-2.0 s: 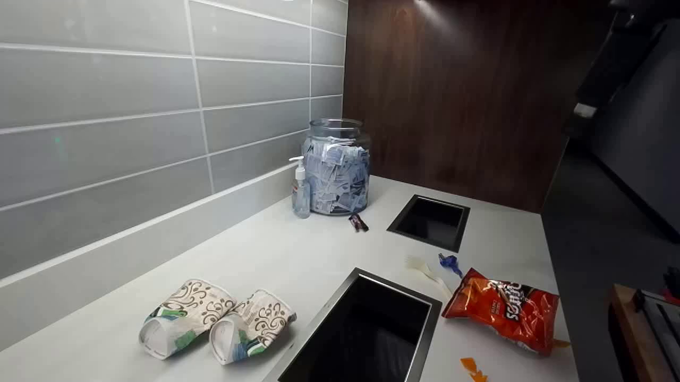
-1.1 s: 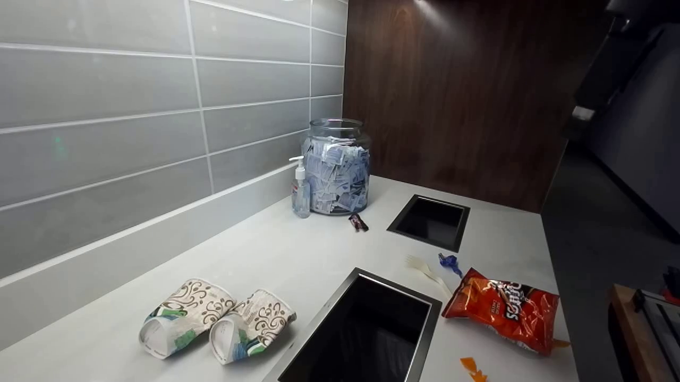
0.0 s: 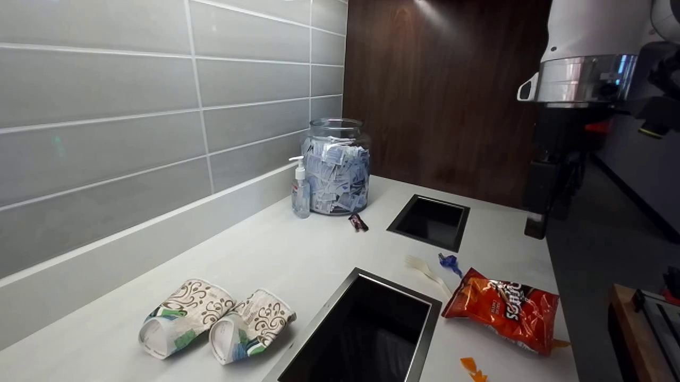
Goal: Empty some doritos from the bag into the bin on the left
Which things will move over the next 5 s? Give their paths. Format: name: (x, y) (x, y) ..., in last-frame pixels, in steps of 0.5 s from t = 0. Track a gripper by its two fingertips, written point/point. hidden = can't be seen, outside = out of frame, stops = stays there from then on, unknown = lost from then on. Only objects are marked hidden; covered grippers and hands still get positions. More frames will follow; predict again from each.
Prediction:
red Doritos bag: (504, 310) (504, 310) (504, 310) (504, 310) (504, 310) (503, 310) (502, 309) (502, 305) (508, 297) (502, 271) (473, 246)
gripper: (555, 219)/(534, 237) (555, 218)/(534, 236) (525, 237)/(509, 259) (511, 253)/(496, 277) (517, 271)/(503, 297) (505, 279)/(490, 303) (490, 288)/(484, 299) (484, 291)/(484, 291) (496, 287)/(496, 287) (490, 254)/(489, 254) (459, 227)/(459, 227)

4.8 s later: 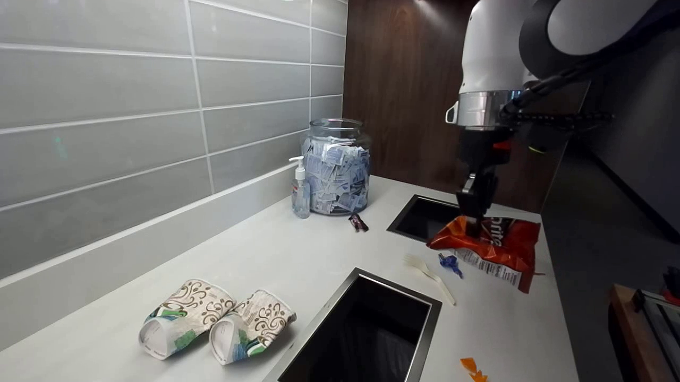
red Doritos bag: (489, 249) (451, 240) (433, 237) (426, 238) (411, 237) (388, 233) (358, 225) (336, 215) (328, 208) (351, 202) (364, 203)
gripper: (473, 236)/(473, 236) (436, 222)/(436, 222) (410, 225)/(410, 225) (410, 225)/(410, 225) (405, 222)/(405, 222) (377, 221)/(377, 221) (346, 211)/(346, 211) (326, 198)/(326, 198) (317, 193)/(317, 193) (340, 185)/(340, 186) (351, 183)/(351, 183)

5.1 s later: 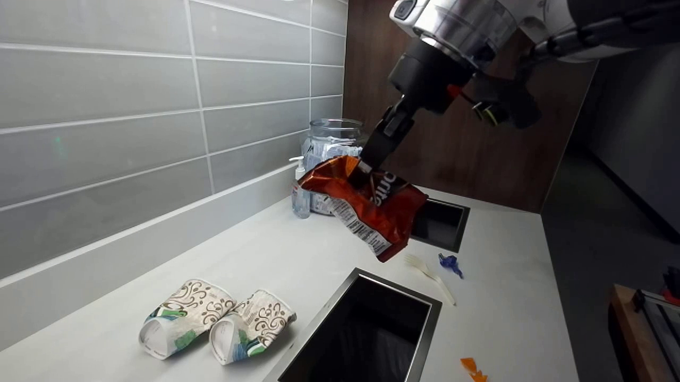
red Doritos bag: (365, 204) (373, 198) (373, 193) (361, 179) (357, 177) (361, 151) (360, 149) (367, 166) (374, 182) stops
gripper: (353, 184)/(353, 184) (363, 178)/(363, 178) (360, 171)/(360, 171) (354, 162)/(354, 162) (347, 152)/(347, 152) (358, 127)/(357, 128) (356, 120)/(356, 120) (358, 147)/(358, 147) (366, 160)/(366, 160) stops

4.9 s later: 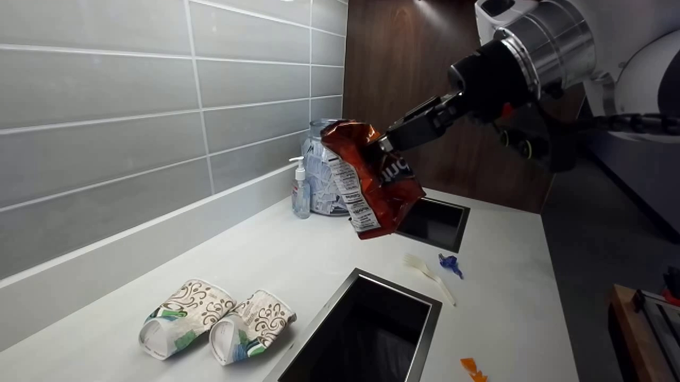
red Doritos bag: (372, 177) (373, 174) (374, 174) (370, 164) (367, 159) (371, 168) (386, 185) (418, 197) (469, 208) (508, 226) (523, 244)
gripper: (363, 155)/(363, 156) (364, 152)/(364, 152) (365, 156)/(365, 156) (359, 135)/(359, 135) (360, 137)/(360, 137) (360, 140)/(360, 140) (375, 166)/(375, 166) (399, 177)/(399, 177) (453, 189)/(453, 189) (490, 205)/(490, 205) (507, 224)/(507, 224)

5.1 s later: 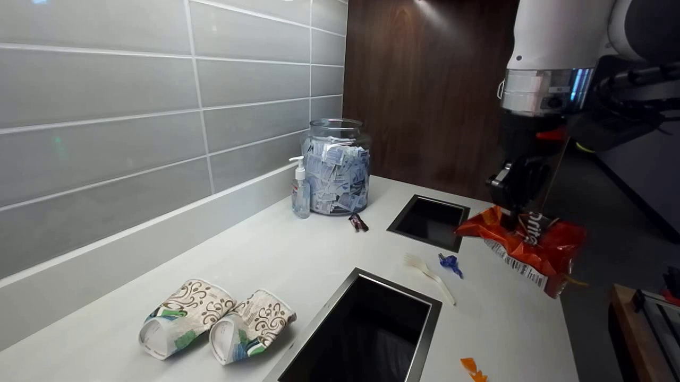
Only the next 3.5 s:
red Doritos bag: (525, 246) (514, 257) (503, 267) (500, 281) (498, 292) stops
gripper: (508, 226)/(507, 226) (507, 244)/(506, 244) (491, 246)/(490, 247) (490, 260)/(490, 260) (490, 272)/(486, 272) (501, 265)/(474, 272) (505, 245)/(465, 256) (514, 210)/(472, 223)

